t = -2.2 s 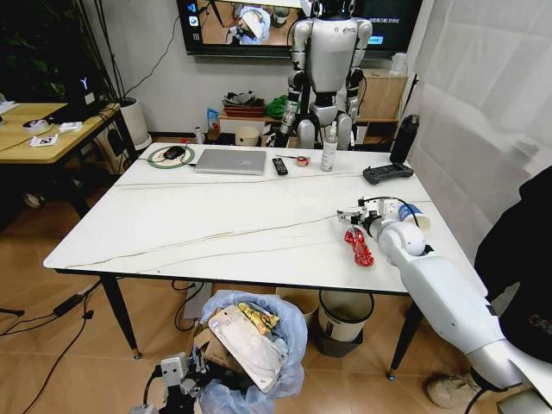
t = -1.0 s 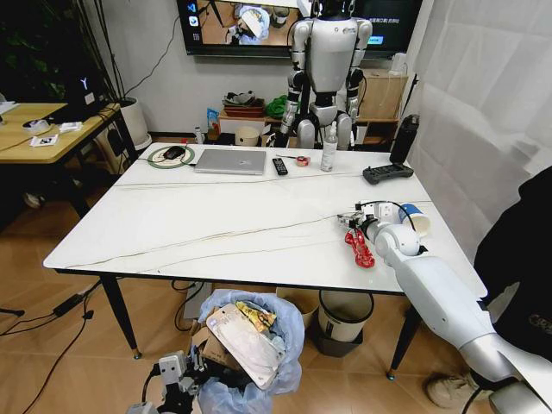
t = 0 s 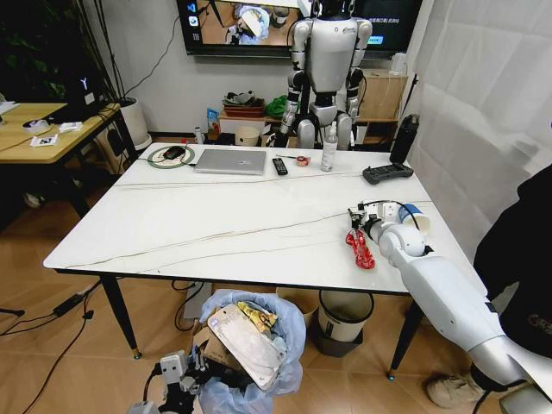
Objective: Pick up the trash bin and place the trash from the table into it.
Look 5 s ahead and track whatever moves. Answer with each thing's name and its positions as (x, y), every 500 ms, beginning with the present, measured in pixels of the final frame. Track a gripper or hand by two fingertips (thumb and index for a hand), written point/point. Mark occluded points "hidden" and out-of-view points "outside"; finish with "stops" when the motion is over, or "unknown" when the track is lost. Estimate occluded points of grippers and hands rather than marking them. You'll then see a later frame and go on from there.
trash bin with blue liner: (250, 351) (254, 351) (261, 353) stops
small clear plastic wrapper: (350, 211) (343, 206) (325, 236) (308, 302) (276, 320) (273, 320) (277, 324) (280, 327) (280, 326) stops
robot's left gripper: (204, 338)/(204, 338) (207, 338)/(207, 338) (214, 338)/(214, 338) stops
robot's right gripper: (353, 216)/(352, 216) (348, 192)/(348, 192) (332, 239)/(331, 239) (319, 317)/(319, 317) (295, 335)/(295, 335) (281, 334)/(281, 334) (293, 321)/(280, 332) (353, 253)/(322, 261) (372, 243)/(341, 245) (375, 249)/(345, 250) (376, 253)/(347, 253)

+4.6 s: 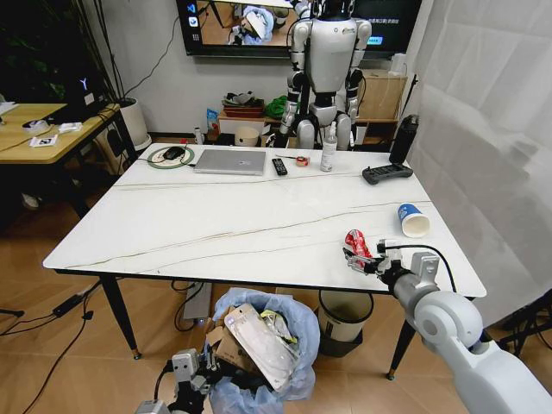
crushed red soda can: (360, 248) (360, 248) (360, 248) (361, 248) (361, 249) (338, 256) (300, 266) (272, 284) (259, 313) (262, 320) (268, 321)
robot's right gripper: (377, 250)/(347, 251) (377, 253)/(348, 254) (380, 257)/(351, 257) (380, 262)/(354, 262) (372, 262)/(360, 262) (369, 255)/(357, 255) (329, 258)/(316, 261) (289, 287)/(276, 292) (271, 333)/(257, 339) (272, 333)/(259, 339) (279, 331)/(253, 343)

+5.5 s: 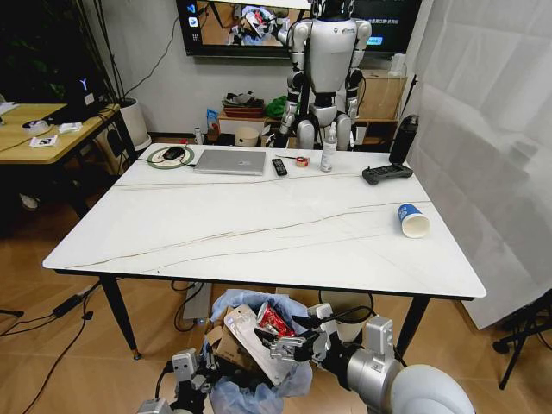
trash bin with blue liner: (261, 352) (261, 352) (261, 351) (260, 351) (257, 350) (254, 349) (251, 349) (249, 350) (251, 352) stops
blue and white paper cup: (413, 220) (413, 220) (413, 220) (413, 220) (413, 220) (413, 220) (413, 220) (415, 220) (416, 216) (394, 204) (333, 204)
robot's left gripper: (214, 337)/(215, 336) (217, 338)/(217, 338) (215, 336)/(216, 336) (213, 335)/(213, 335) (210, 333)/(210, 333) (207, 333)/(207, 333) (205, 333)/(205, 333) (199, 336)/(199, 336) (203, 339)/(203, 339) stops
robot's right gripper: (289, 321)/(258, 334) (309, 289)/(278, 299) (365, 222)/(334, 225) (420, 214)/(390, 212) (445, 221)/(415, 218) (447, 232)/(418, 228) (439, 227)/(415, 225) (428, 227)/(423, 226) (430, 227)/(430, 227) (420, 206)/(420, 206) (347, 214)/(347, 214)

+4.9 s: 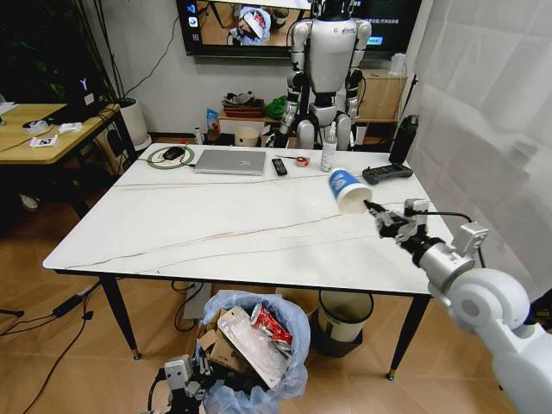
trash bin with blue liner: (254, 354) (251, 352) (244, 348) (248, 349) (251, 350) (253, 352) (254, 353) (253, 352) (247, 349) (243, 353) (243, 354)
crushed red soda can: (271, 325) (267, 323) (259, 317) (264, 317) (268, 319) (270, 320) (272, 321) (271, 322) (266, 320) (263, 328) (263, 330)
blue and white paper cup: (349, 191) (270, 255) (246, 304) (241, 319) (244, 320) (247, 321) (250, 321) (250, 321) (243, 319) (242, 323) (242, 326)
robot's left gripper: (207, 339)/(207, 339) (205, 338)/(205, 338) (196, 333)/(196, 333) (200, 333)/(200, 333) (207, 337)/(207, 337) (206, 337)/(206, 337) (206, 339)/(206, 339) (206, 338)/(206, 338) (199, 333)/(199, 333) (199, 336)/(200, 336) (202, 338)/(202, 338)
robot's right gripper: (363, 205)/(363, 205) (296, 259)/(296, 259) (266, 315)/(266, 315) (265, 324)/(265, 324) (272, 321)/(266, 326) (293, 311)/(270, 328) (323, 309)/(293, 330) (363, 288)/(330, 301) (423, 279)/(385, 277) (455, 286)/(413, 279) (480, 278)/(434, 273)

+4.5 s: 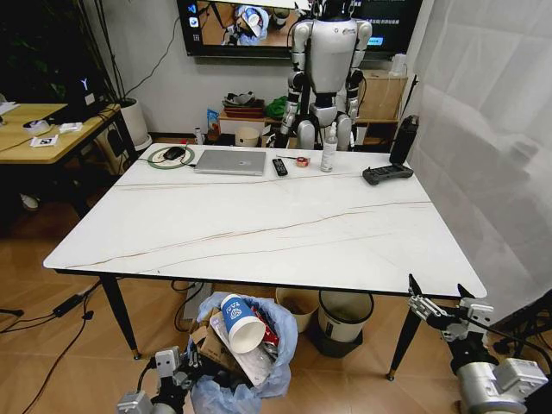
crushed red soda can: (263, 328) (263, 330) (262, 332) (258, 328) (254, 325) (254, 327) (255, 329) (255, 329) (254, 329) (254, 330) (254, 334)
human hand: outside outside outside (528, 255)/(517, 254) (481, 248)/(467, 234) (462, 247)/(443, 223) (467, 245)/(445, 220) (471, 240)/(448, 215) (475, 235)/(451, 210) (480, 230)/(455, 204) (484, 225)/(457, 198)
robot's left gripper: (199, 336)/(200, 336) (202, 338)/(202, 338) (199, 341)/(199, 341) (195, 336)/(195, 336) (185, 330)/(185, 330) (191, 335)/(191, 335) (195, 340)/(195, 340) (195, 339)/(195, 339) (194, 341)/(194, 340) (194, 342)/(194, 342) (194, 346)/(195, 346)
robot's right gripper: (455, 286)/(413, 279) (480, 278)/(434, 273) (475, 286)/(432, 279) (463, 287)/(422, 281) stops

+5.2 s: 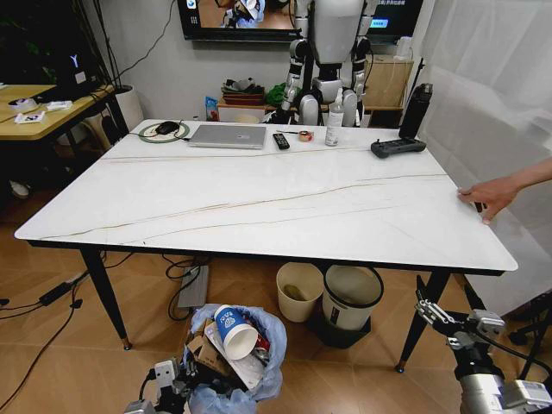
human hand: (486, 223)/(459, 196) (491, 216)/(462, 190) (496, 210)/(466, 184) (501, 204)/(470, 178) (506, 197)/(474, 171) (511, 190)/(478, 164) (517, 182)/(482, 157) (524, 175)/(486, 150) (530, 166)/(491, 142) (538, 157)/(496, 134) (545, 148)/(502, 125)

